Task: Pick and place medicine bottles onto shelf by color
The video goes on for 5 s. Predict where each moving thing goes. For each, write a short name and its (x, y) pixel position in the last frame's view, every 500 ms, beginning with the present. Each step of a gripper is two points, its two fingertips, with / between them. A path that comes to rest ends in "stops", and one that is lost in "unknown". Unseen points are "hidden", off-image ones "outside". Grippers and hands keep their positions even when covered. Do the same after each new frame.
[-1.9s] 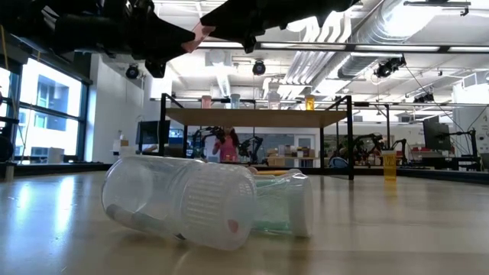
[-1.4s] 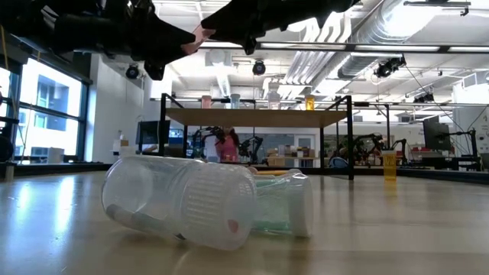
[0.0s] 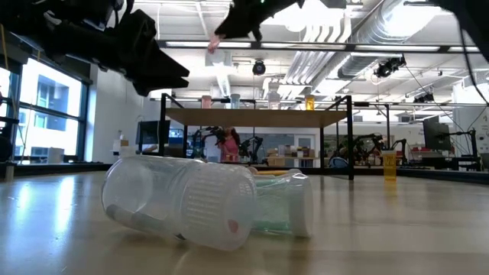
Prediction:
pink medicine bottle: (215, 41) (211, 76) (205, 92) (202, 99) stops
robot's left gripper: (188, 84)/(189, 75) (188, 85)/(187, 76) (183, 95)/(181, 86) (183, 96)/(180, 88) (183, 96)/(180, 88) (183, 96)/(180, 88) (183, 96)/(180, 88) (183, 98)/(180, 90) (181, 101)/(179, 94) (180, 104)/(178, 98) (171, 109)/(174, 103)
robot's right gripper: (216, 36)/(219, 39) (210, 74)/(211, 75) (202, 83)/(204, 84) (199, 94)/(201, 96) (199, 94)/(201, 95) (198, 96)/(202, 97) (199, 90)/(203, 92) (212, 68)/(215, 71) (242, 69)/(242, 78) (268, 77)/(265, 87) (293, 93)/(290, 99)

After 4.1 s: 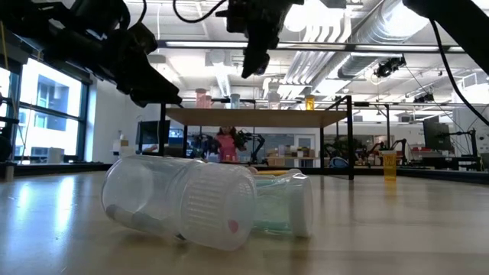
translucent white medicine bottle: (127, 161) (127, 161) (127, 161) (127, 161) (127, 161) (127, 161) (127, 161) (127, 161) (127, 161) (126, 156) (126, 130)
robot's left gripper: (181, 101)/(179, 93) (179, 106)/(178, 100) (166, 111)/(169, 107) (129, 96)/(135, 94) (111, 111)/(117, 112) (120, 123)/(114, 127) (127, 136)/(123, 140) (126, 146)/(125, 150) (126, 149)/(125, 152) (123, 149)/(122, 151) (121, 119)/(122, 120)
robot's right gripper: (246, 69)/(245, 78) (269, 75)/(266, 85) (296, 92)/(294, 98) (295, 89)/(295, 93) (293, 90)/(294, 93) (290, 89)/(292, 92) stops

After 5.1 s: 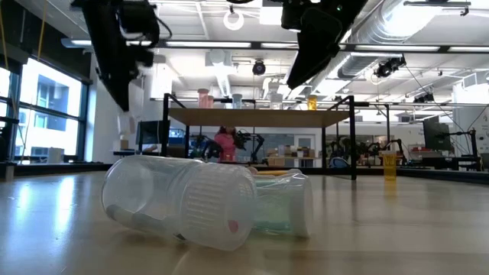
translucent white medicine bottle: (127, 121) (140, 70) (164, 50) (190, 55) (213, 62) (236, 67) (252, 68) (259, 63) (264, 60) stops
robot's left gripper: (122, 110)/(123, 111) (129, 56)/(131, 55) (151, 43)/(153, 40) (185, 46)/(185, 42) (219, 55)/(218, 52) (243, 70)/(241, 67) (246, 58)/(243, 55) (254, 51)/(251, 47) (257, 49)/(255, 46) stops
robot's right gripper: (289, 86)/(290, 89) (281, 62)/(282, 67) (292, 37)/(291, 43) (337, 31)/(335, 37) (333, 50)/(330, 59) (315, 51)/(312, 61) (294, 32)/(288, 49) (267, 38)/(262, 59) (266, 43)/(261, 64) (265, 51)/(263, 65) (266, 55)/(264, 67)

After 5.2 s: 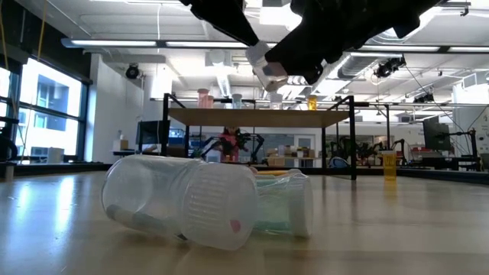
translucent white medicine bottle: (267, 66) (267, 51) (294, 8) hidden (307, 42) (285, 69) (271, 90) (275, 101) stops
robot's left gripper: (259, 49)/(257, 46) (235, 41)/(234, 39) (239, 36)/(238, 27) (252, 47)/(250, 33) (250, 28)/(248, 13) (239, 39)/(238, 24) (233, 58)/(232, 46) stops
robot's right gripper: (267, 60)/(265, 71) (267, 45)/(267, 55) outside/(290, 2) outside (307, 44)/(311, 50) (277, 68)/(284, 72) (266, 88)/(275, 91) (269, 101)/(279, 102) (272, 105)/(282, 105) (270, 106)/(284, 107) (270, 87)/(283, 89)

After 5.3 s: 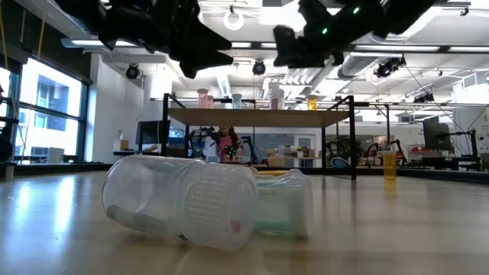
robot's right gripper: (274, 64)/(287, 66) (307, 46)/(314, 51) (348, 69)/(356, 73) (379, 94)/(391, 94) (381, 111)/(396, 114) (382, 124)/(398, 128) (380, 139)/(396, 144) (381, 145)/(397, 151) (378, 149)/(394, 154) (381, 155)/(396, 159) (385, 156)/(393, 157)

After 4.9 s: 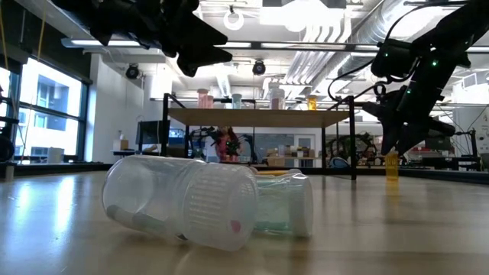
amber medicine bottle: (392, 166) (387, 144) (376, 104) (352, 66) (329, 83) (322, 93) (318, 100) stops
robot's right gripper: (385, 156)/(393, 157) (383, 147)/(390, 150) (371, 89)/(378, 92) (347, 53)/(353, 56) (322, 76)/(328, 79) (313, 88)/(319, 91) (314, 92)/(319, 94) (312, 94)/(318, 96) (310, 95)/(319, 98) (308, 81)/(318, 86) (325, 44)/(331, 53)

